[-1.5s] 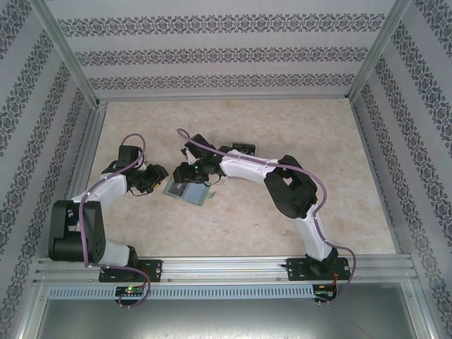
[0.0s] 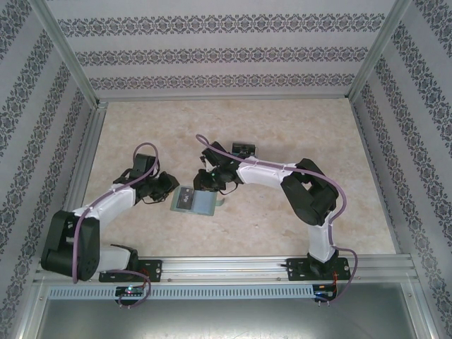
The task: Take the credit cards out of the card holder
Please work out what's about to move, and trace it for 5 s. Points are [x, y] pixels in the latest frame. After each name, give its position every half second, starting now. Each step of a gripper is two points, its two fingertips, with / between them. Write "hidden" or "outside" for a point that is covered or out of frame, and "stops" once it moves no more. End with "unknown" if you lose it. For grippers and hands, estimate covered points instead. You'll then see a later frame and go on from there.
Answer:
black credit card: [186, 198] [186, 198] [186, 198] [186, 197] [186, 197] [186, 197] [185, 197] [184, 197] [184, 198] [191, 198] [201, 191]
robot's left gripper: [175, 188]/[178, 186] [180, 196]/[182, 194] [180, 196]/[182, 195] [180, 196]/[182, 195] [180, 196]/[181, 194] [179, 195]/[182, 193] [179, 195]/[182, 193] [179, 195]/[182, 193] [176, 195]/[184, 189] stops
robot's right gripper: [196, 188]/[201, 189] [194, 193]/[198, 194] [192, 198]/[197, 199] [192, 198]/[195, 199] [194, 198]/[195, 198] [196, 198]/[197, 198] [192, 196]/[195, 197] [192, 196]/[194, 197] [192, 196]/[192, 196] [199, 197]/[200, 197] [207, 189]/[207, 189]

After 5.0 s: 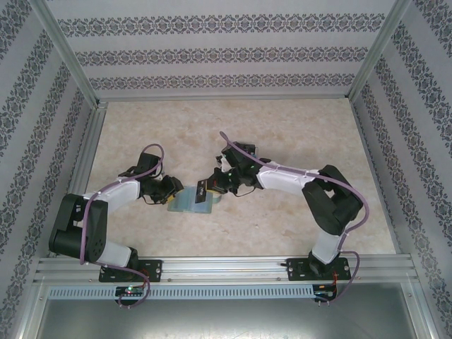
black credit card: [201, 191] [220, 177] [238, 162] [240, 156] [235, 158] [235, 160] [237, 160] [238, 157] [240, 152] [244, 148] hidden
robot's left gripper: [175, 196]/[182, 190] [169, 185]/[186, 171] [164, 180]/[182, 167] [164, 180]/[182, 167] [163, 181]/[181, 168] [162, 181]/[180, 168] [162, 182]/[180, 168] [162, 182]/[180, 168] [162, 182]/[180, 168] [162, 182]/[180, 168] [164, 192]/[181, 180]
robot's right gripper: [207, 189]/[208, 189] [224, 166]/[224, 166] [247, 153]/[248, 153] [247, 150]/[247, 149] [241, 149]/[241, 148] [244, 152]/[244, 151] [244, 154]/[244, 154] [246, 153]/[248, 148] [249, 148]/[251, 141] [251, 144]/[254, 138] [229, 155]/[232, 151]

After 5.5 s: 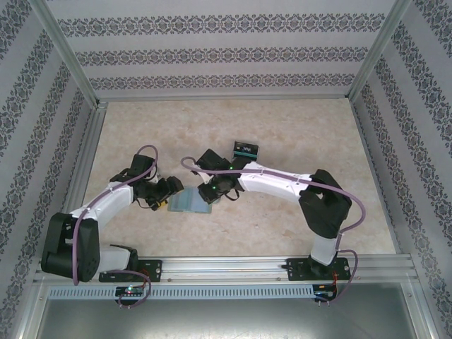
robot's left gripper: [167, 201]/[182, 191] [171, 200]/[184, 190] [173, 200]/[186, 189] [178, 199]/[190, 188] [183, 196]/[194, 186] [193, 197]/[203, 188] [193, 195]/[204, 187] [176, 192]/[190, 184] [174, 198]/[188, 191] [174, 201]/[189, 194] [177, 201]/[191, 194]
robot's right gripper: [205, 195]/[207, 194] [205, 202]/[206, 202] [205, 204]/[206, 203] [205, 204]/[206, 203] [204, 203]/[205, 203] [212, 197]/[214, 197] [214, 195]/[215, 195] [204, 199]/[206, 198] stops

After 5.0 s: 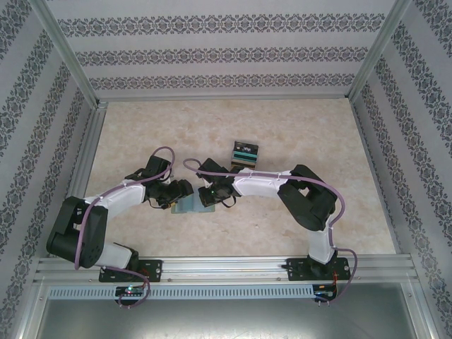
robot's left gripper: [177, 201]/[191, 194] [182, 199]/[195, 191] [185, 198]/[198, 190] [182, 197]/[195, 188] [176, 196]/[189, 188] [177, 199]/[191, 191] [181, 198]/[194, 188] [185, 195]/[197, 186] [186, 193]/[197, 183] [188, 190]/[198, 180] [191, 191]/[201, 181]

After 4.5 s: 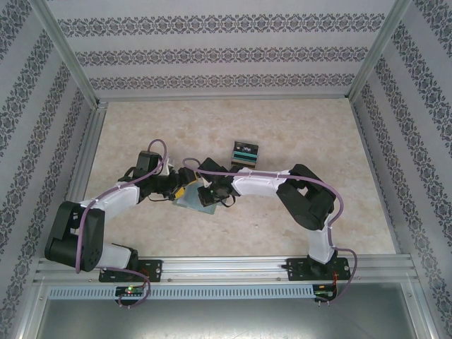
robot's left gripper: [188, 190]/[198, 180] [191, 191]/[201, 181] [194, 193]/[205, 183] [202, 196]/[213, 187] [184, 188]/[195, 178] [181, 199]/[192, 189] [175, 197]/[187, 187] [181, 195]/[193, 187] [184, 195]/[196, 187] [187, 196]/[199, 188] [195, 196]/[207, 188]
robot's right gripper: [204, 201]/[205, 200] [206, 201]/[209, 200] [211, 200]/[214, 199] [219, 196]/[223, 196] [218, 195]/[222, 195] [203, 190]/[210, 189] [202, 194]/[212, 192] [219, 200]/[226, 199] stops

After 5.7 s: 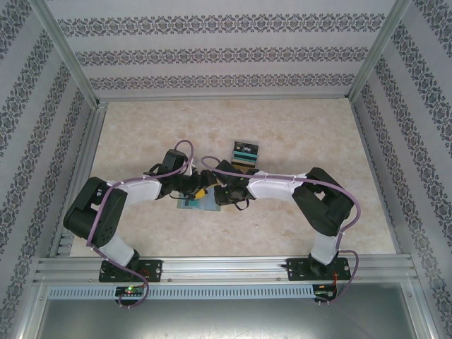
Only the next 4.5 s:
teal credit card: [192, 196] [192, 196] [192, 196] [193, 196] [193, 196] [193, 196] [194, 196] [195, 195] [197, 194] [205, 193]
robot's left gripper: [208, 192]/[218, 184] [211, 185]/[220, 176] [195, 171]/[204, 162] [178, 182]/[184, 178] [180, 196]/[182, 194] [182, 198]/[184, 196] [183, 198]/[185, 197] stops
robot's right gripper: [219, 199]/[223, 199] [219, 197]/[223, 197] [219, 197]/[223, 196] [220, 192]/[224, 192] [204, 191]/[206, 191] [199, 195]/[202, 196] [199, 197]/[202, 198] [198, 195]/[201, 196] [202, 195]/[203, 195] [212, 193]/[212, 193]

